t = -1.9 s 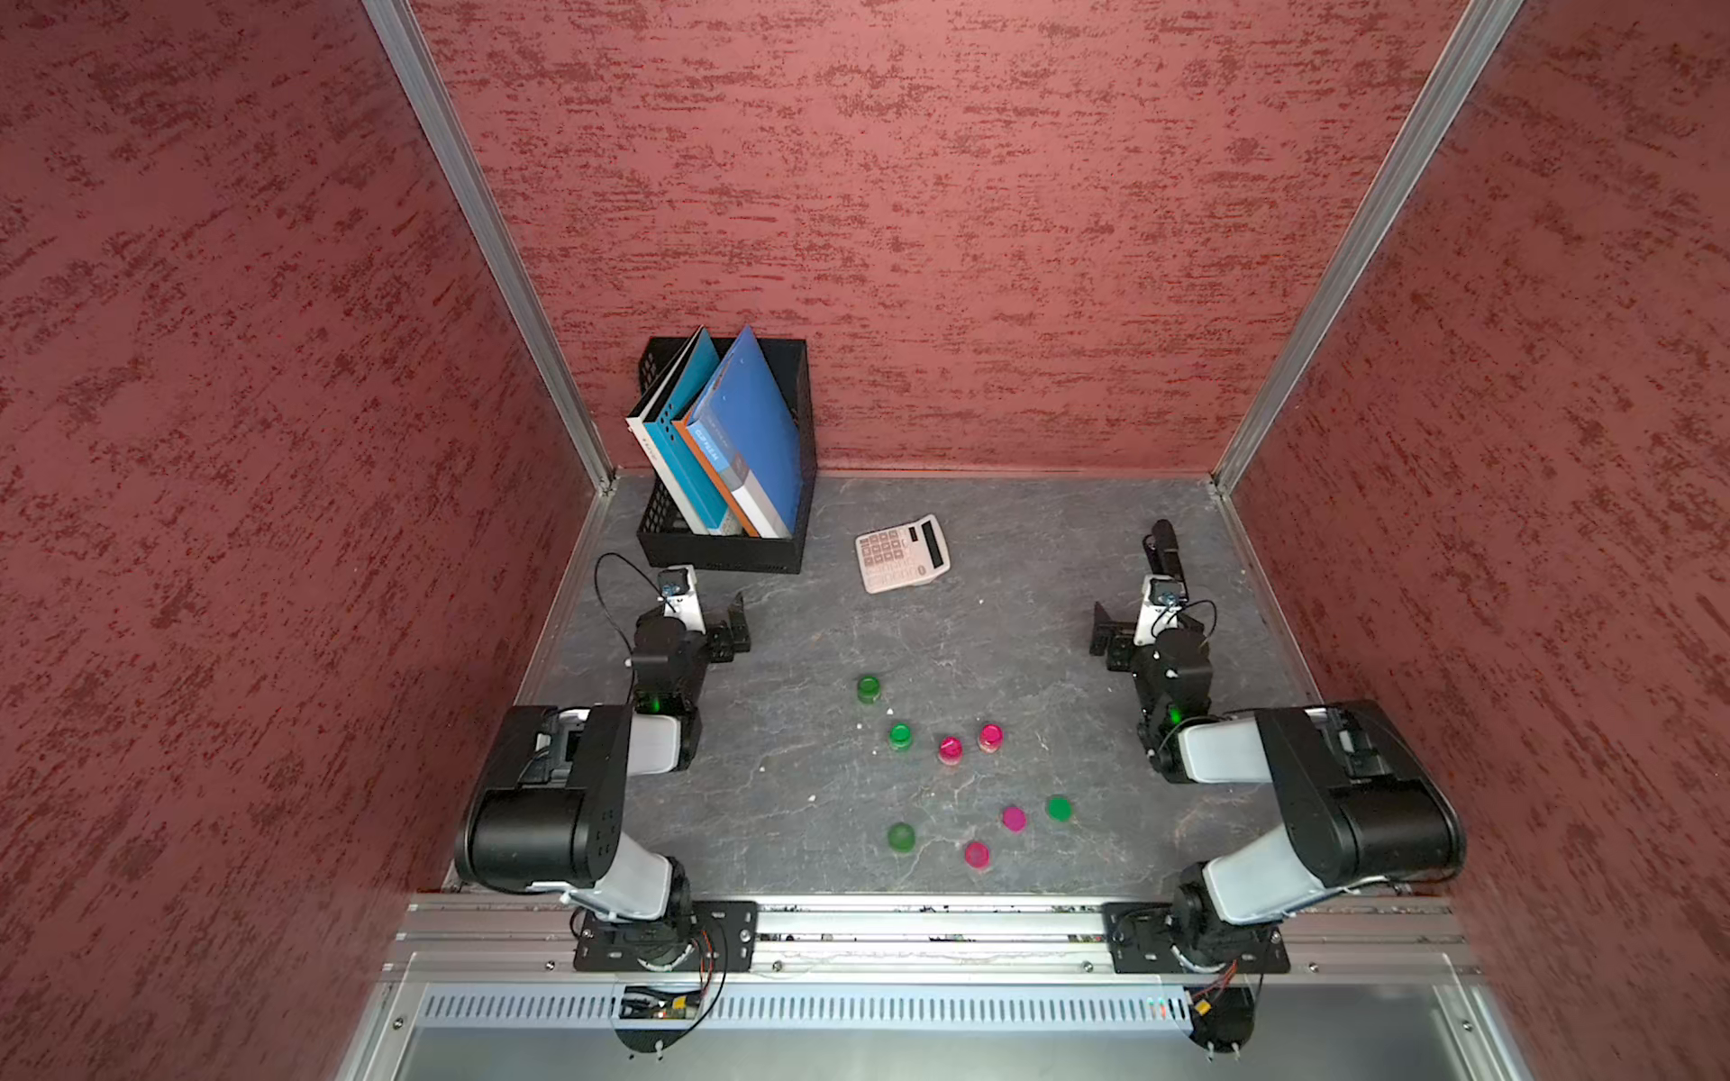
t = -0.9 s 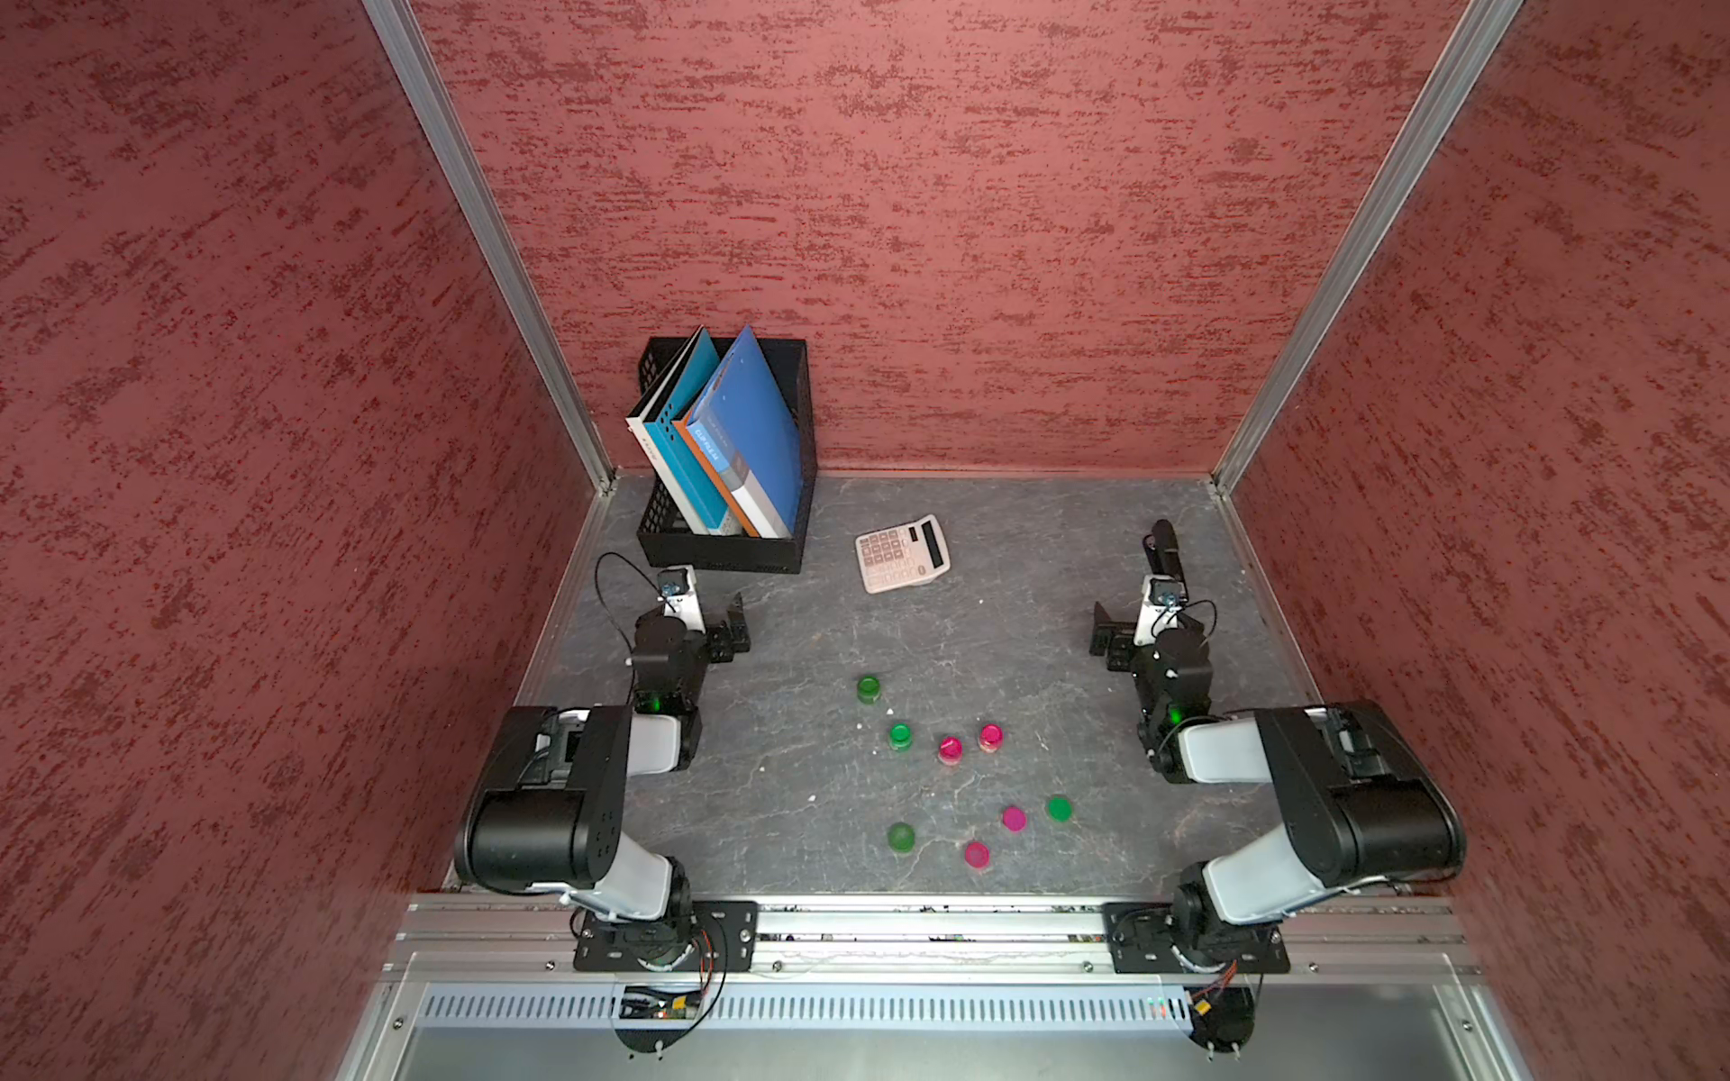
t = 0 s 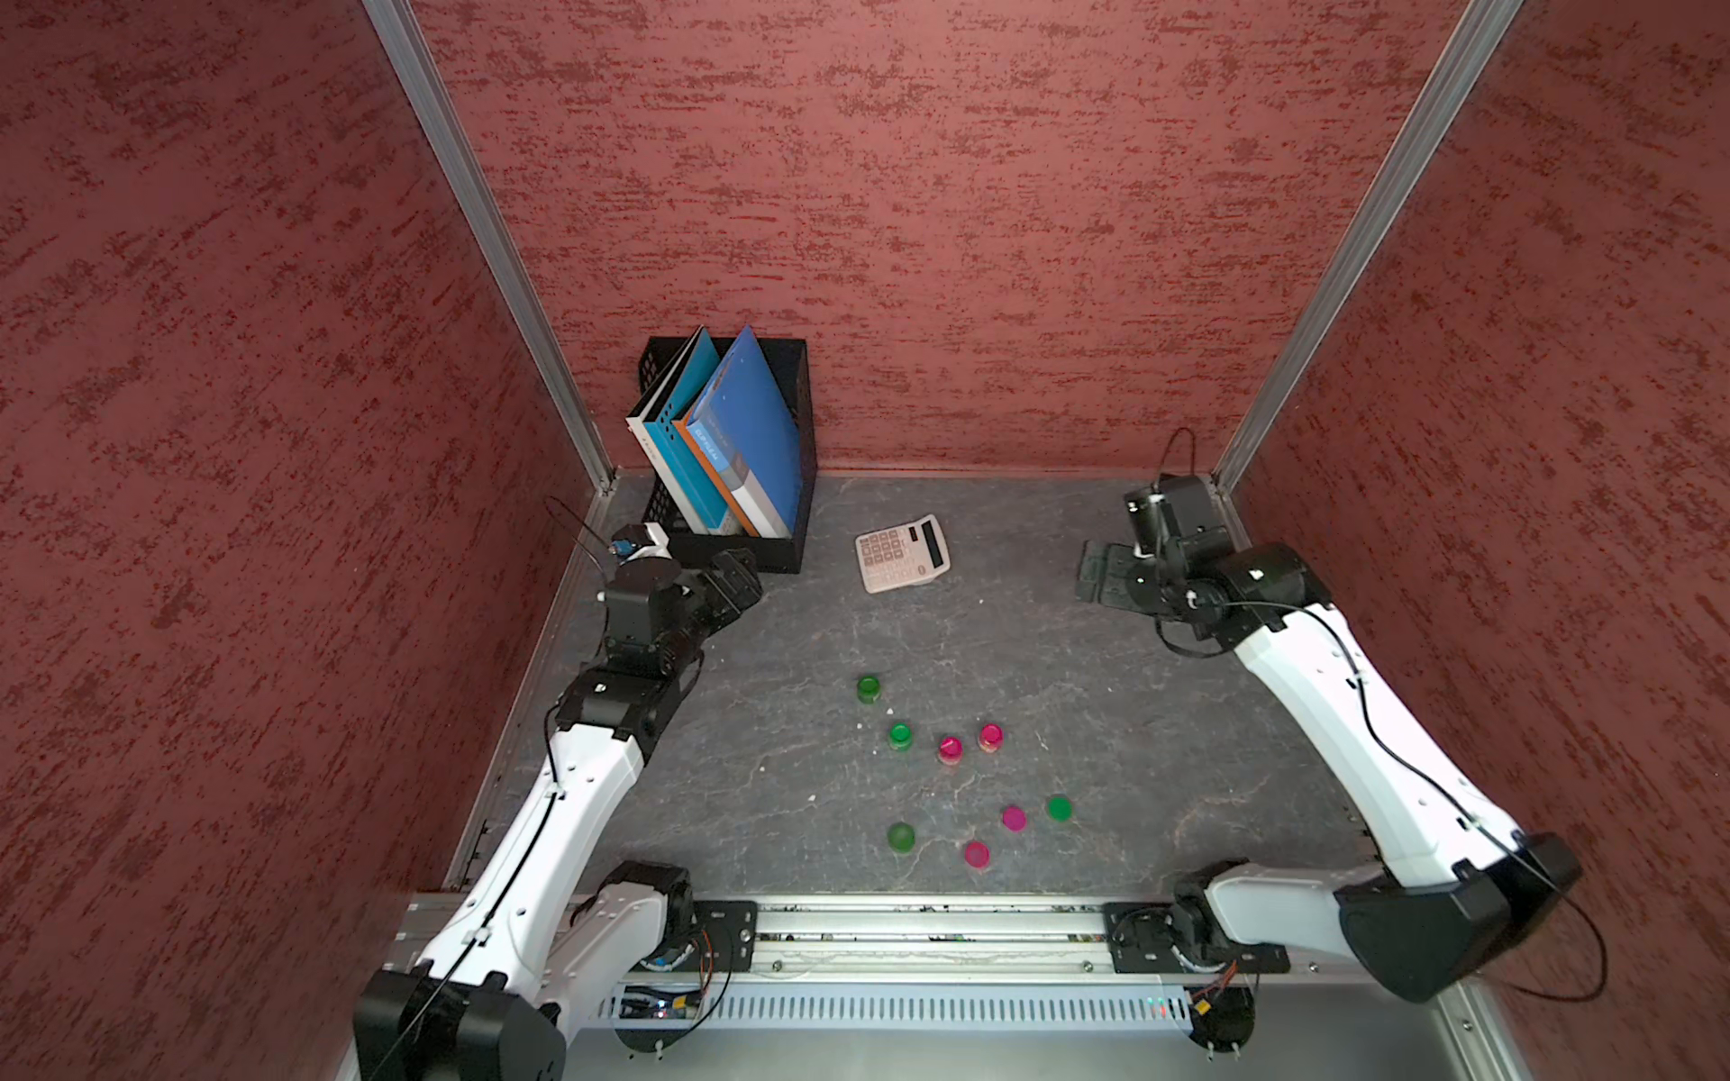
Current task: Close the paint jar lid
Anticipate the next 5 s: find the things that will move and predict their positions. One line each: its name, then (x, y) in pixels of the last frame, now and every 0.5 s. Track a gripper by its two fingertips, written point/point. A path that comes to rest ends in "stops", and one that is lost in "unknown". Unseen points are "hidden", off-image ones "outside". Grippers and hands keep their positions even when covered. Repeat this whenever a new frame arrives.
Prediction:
green paint jar: (868, 686) (868, 686) (868, 686) (868, 686) (868, 686) (868, 686) (868, 686) (868, 686) (874, 670) (887, 612) (890, 594)
robot's left gripper: (691, 590)/(747, 555) (713, 651)/(751, 609) (709, 646)/(748, 609) (708, 651)/(747, 613) (710, 657)/(748, 620) (710, 659)/(748, 621) (711, 659)/(749, 621) (711, 660)/(749, 621) (719, 654)/(757, 620) (812, 642)/(862, 654) (828, 639)/(877, 674)
robot's right gripper: (1089, 570)/(1165, 586) (910, 660)/(944, 650) (852, 683)/(888, 670) (852, 698)/(887, 685) (858, 695)/(890, 684) (861, 687)/(887, 678) (860, 686)/(882, 679) (865, 687)/(881, 682) (871, 680)/(885, 675) (890, 616)/(904, 613) (900, 584)/(914, 582)

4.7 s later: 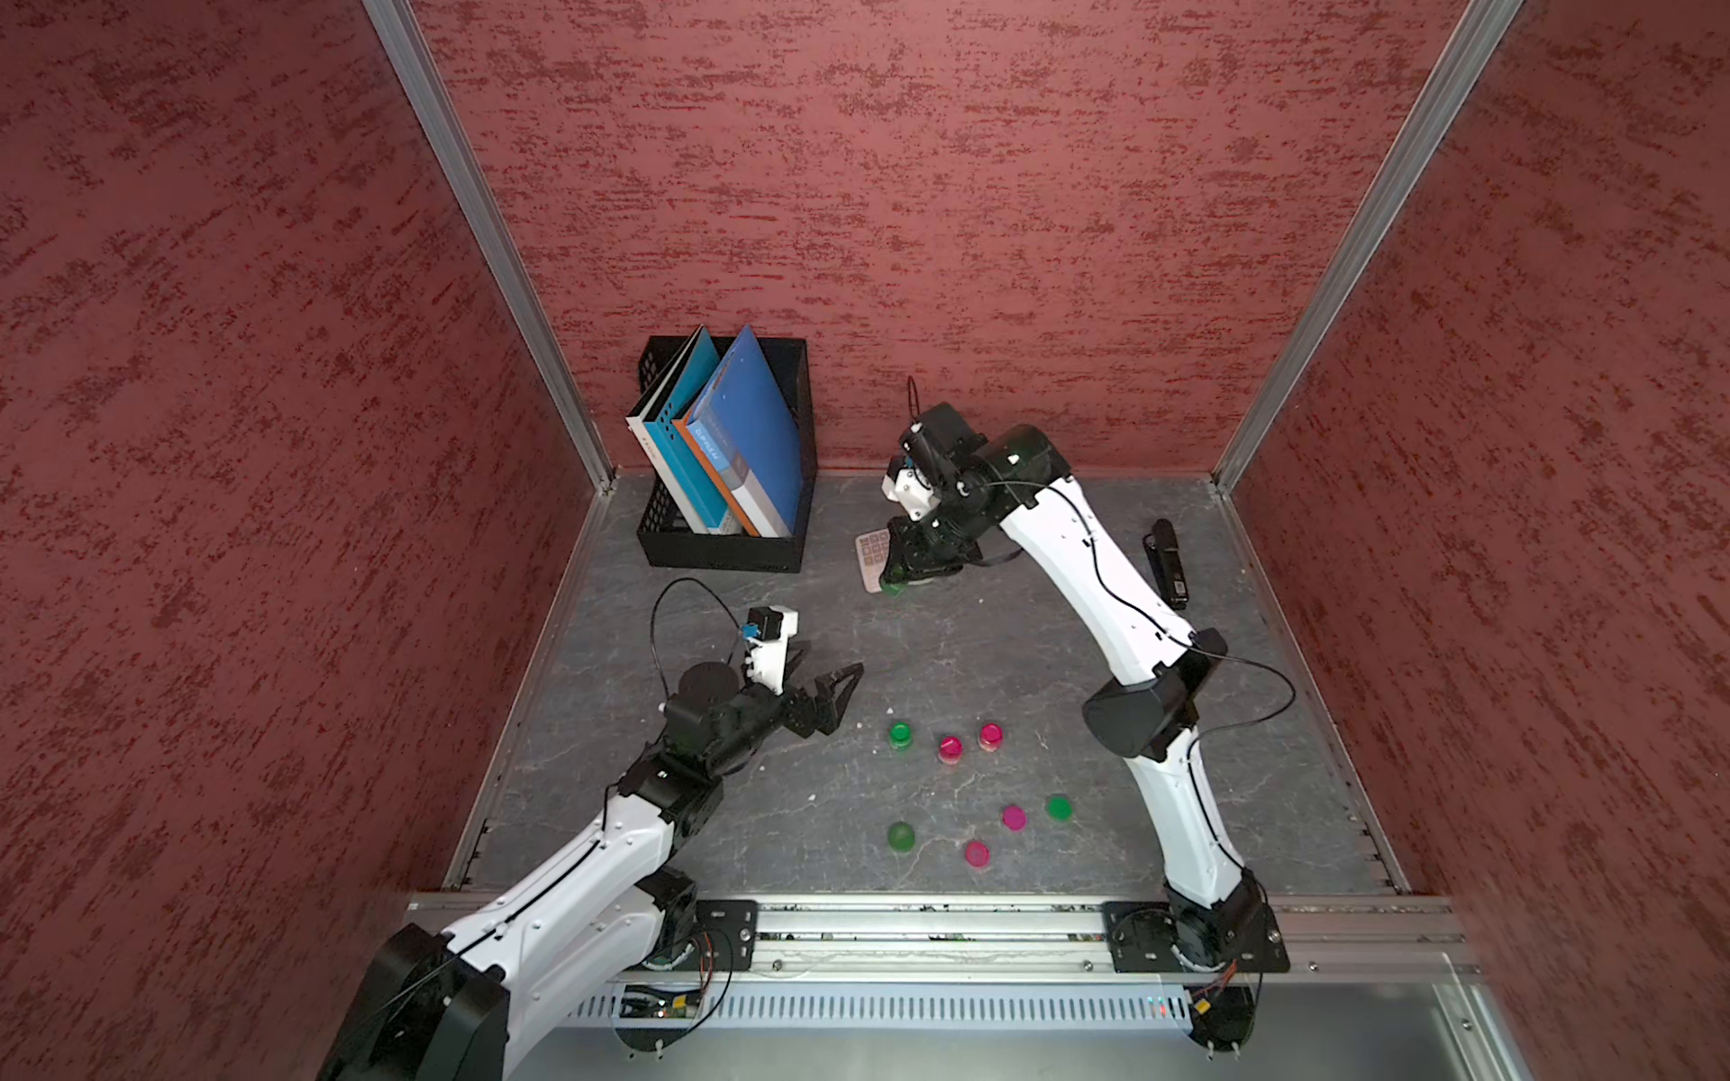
green paint jar: (892, 581) (889, 602) (887, 621) (886, 630) (886, 632) (885, 634) (883, 635) (876, 636) (854, 633) (812, 622) (773, 614)
robot's left gripper: (812, 646)/(861, 670) (839, 632)/(887, 669) (867, 614)/(905, 649) (868, 611)/(900, 640) (873, 618)/(897, 640) (875, 623)/(894, 639) (874, 625)/(893, 641) (871, 624)/(889, 640) (849, 634)/(868, 649) (794, 618)/(816, 628) (762, 617)/(785, 624)
robot's right gripper: (893, 578)/(907, 576) (897, 594)/(911, 592) (888, 613)/(902, 610) (884, 621)/(897, 618) (881, 623)/(895, 620) (882, 624)/(895, 622) (879, 627)/(899, 623) (882, 603)/(920, 598) (970, 641)/(1008, 638) (921, 797)/(954, 784) (898, 828)/(929, 812)

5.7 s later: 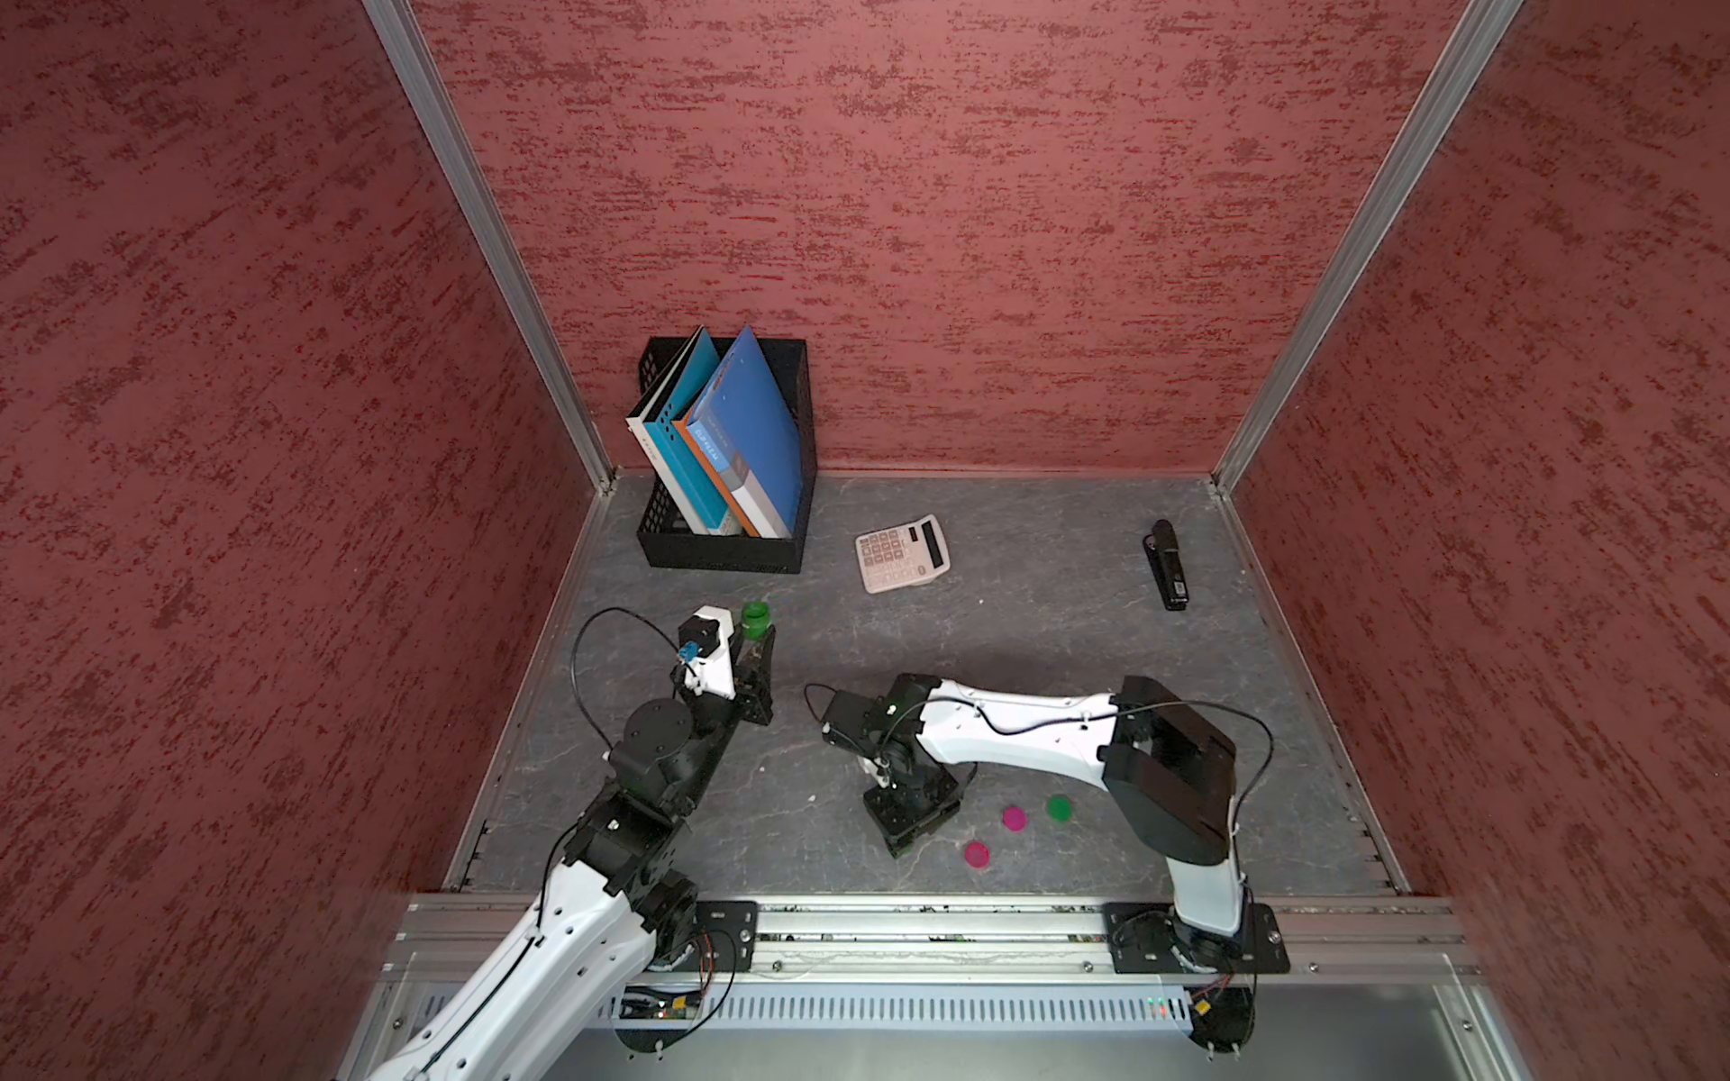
green paint jar: (757, 619) (752, 624) (749, 627) (747, 627) (750, 625) (808, 643) (870, 668) (868, 676) (868, 676) (870, 682) (873, 689)
green jar lid: hidden hidden hidden hidden hidden hidden (873, 630) (873, 659) (876, 665) stops
robot's left gripper: (748, 623)/(771, 629) (744, 629)/(768, 634) (743, 631)/(766, 636) (741, 631)/(765, 636) (741, 630)/(765, 635) (786, 629)/(807, 637) (864, 664)/(881, 682) stops
robot's right gripper: (897, 852)/(926, 832) (895, 855)/(923, 835) (898, 852)/(919, 837) (900, 848)/(917, 836) (890, 828)/(906, 817) (902, 720)/(920, 712) (864, 634)/(881, 629) (871, 659)/(888, 654) (879, 666)/(897, 661) stops

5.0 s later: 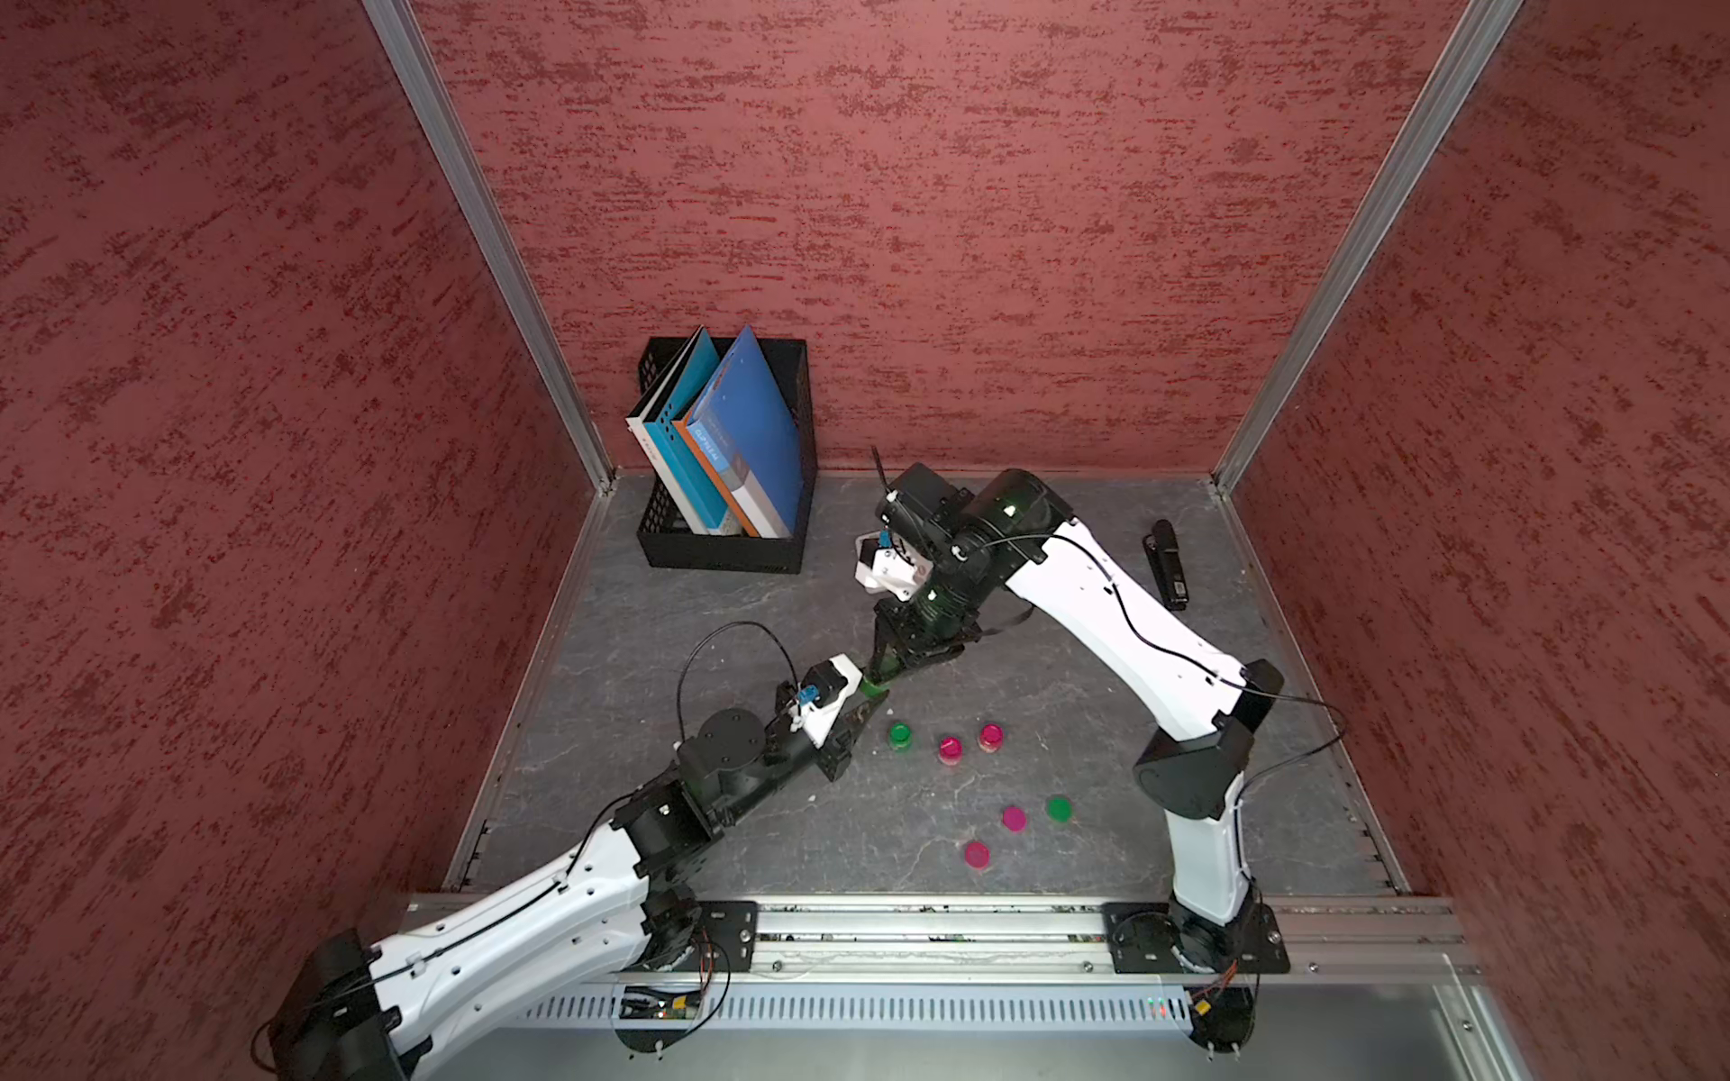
robot's right gripper: (880, 677)/(897, 672) (882, 676)/(899, 671) (884, 677)/(904, 672) (886, 688)/(909, 682) (885, 661)/(910, 653) (892, 646)/(918, 634) (889, 651)/(915, 636) (888, 655)/(915, 641) stops

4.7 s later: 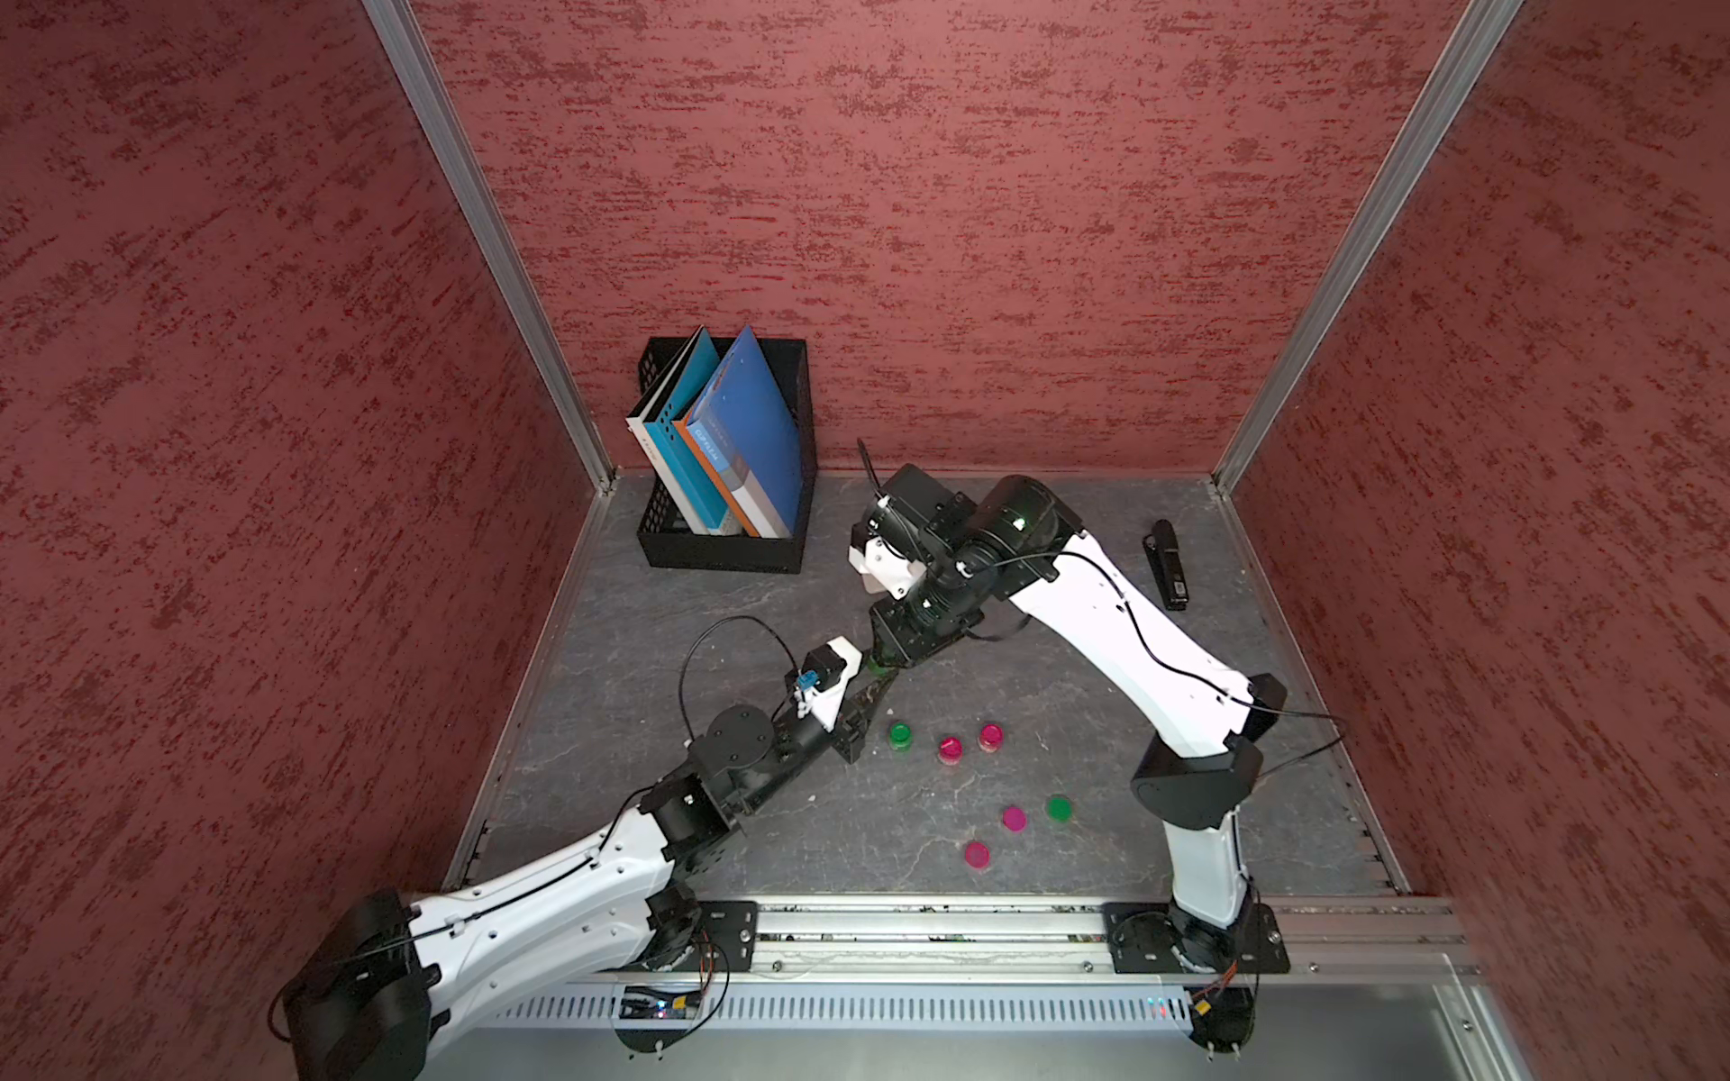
robot's right gripper: (883, 656)/(904, 644) (883, 655)/(901, 645) (883, 668)/(901, 658) (894, 682)/(912, 673) (890, 678)/(909, 671) (873, 648)/(891, 640) (886, 660)/(905, 653) (886, 668)/(905, 662) (890, 666)/(909, 660) (892, 675)/(911, 669) (895, 685)/(914, 680)

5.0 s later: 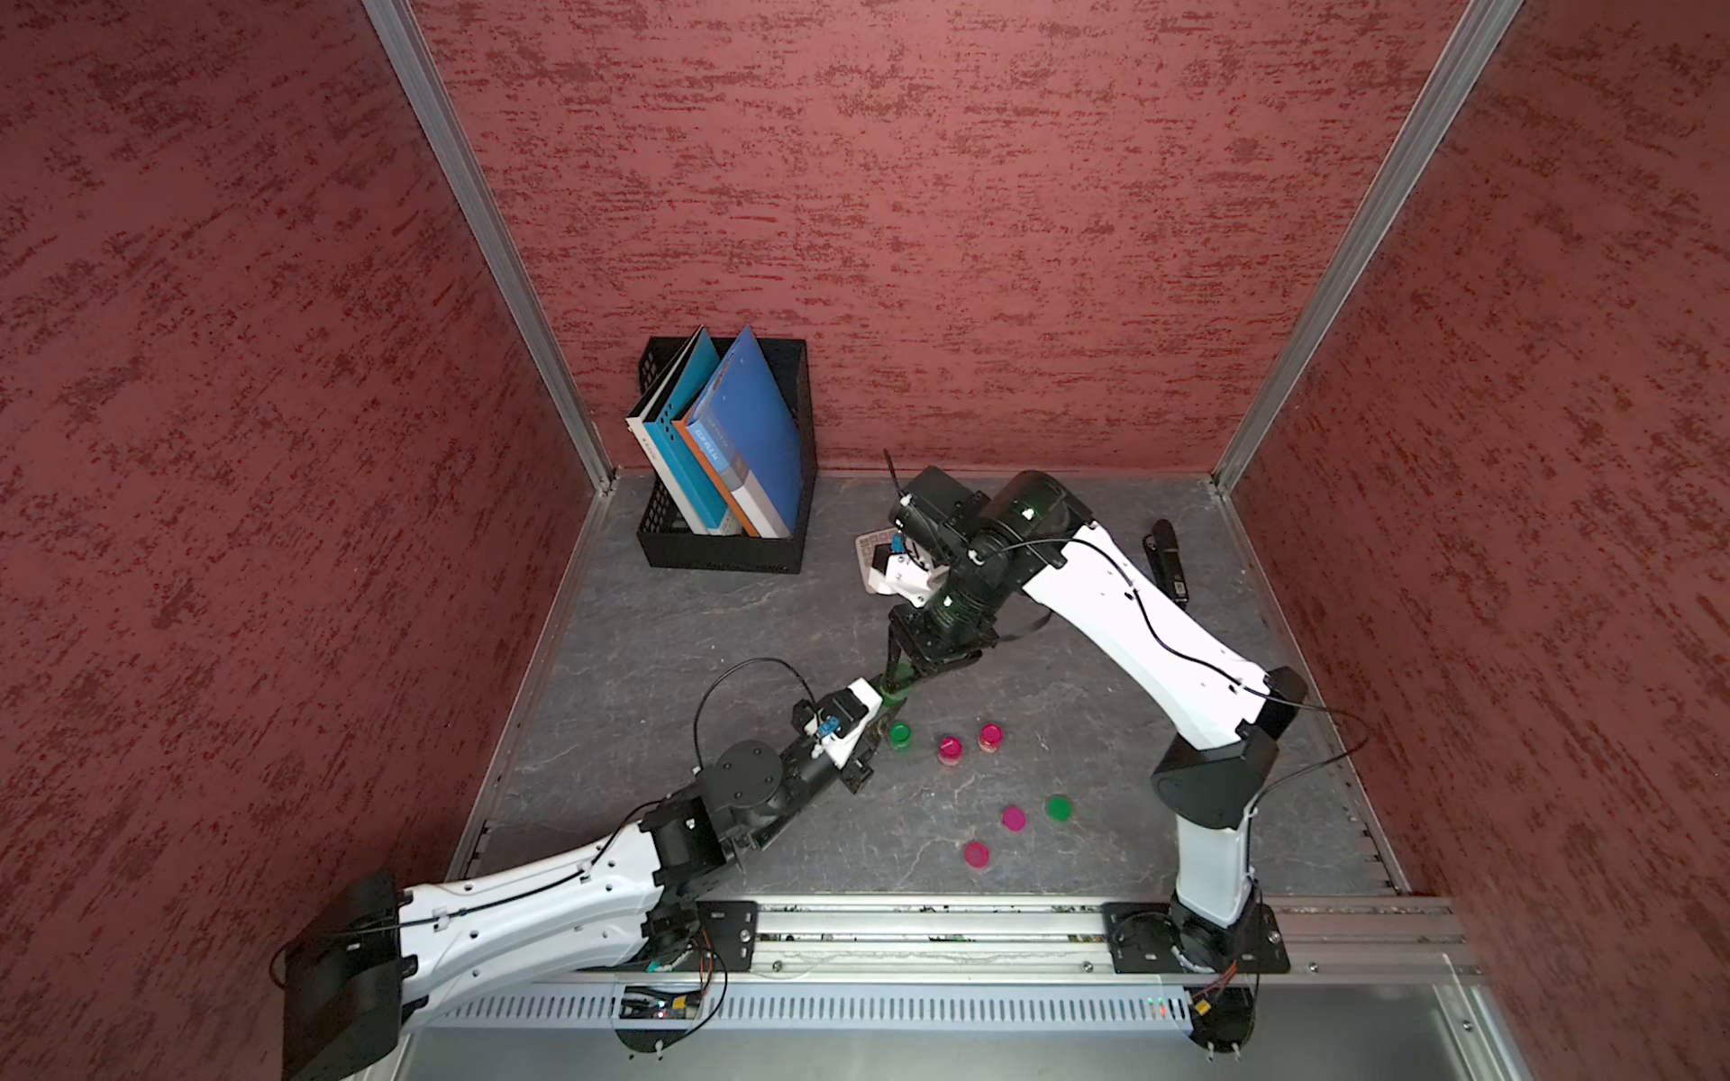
green paint jar: (898, 684) (903, 686) (904, 682) (906, 689) (891, 710) stops
green jar lid: (900, 678) (905, 680) (906, 676) (906, 684) (893, 705) stops
robot's right gripper: (894, 685)/(913, 679) (899, 693)/(918, 687) (892, 694)/(921, 686) (889, 659)/(935, 643) (900, 676)/(936, 652) (881, 716)/(915, 686) (880, 717)/(909, 692) stops

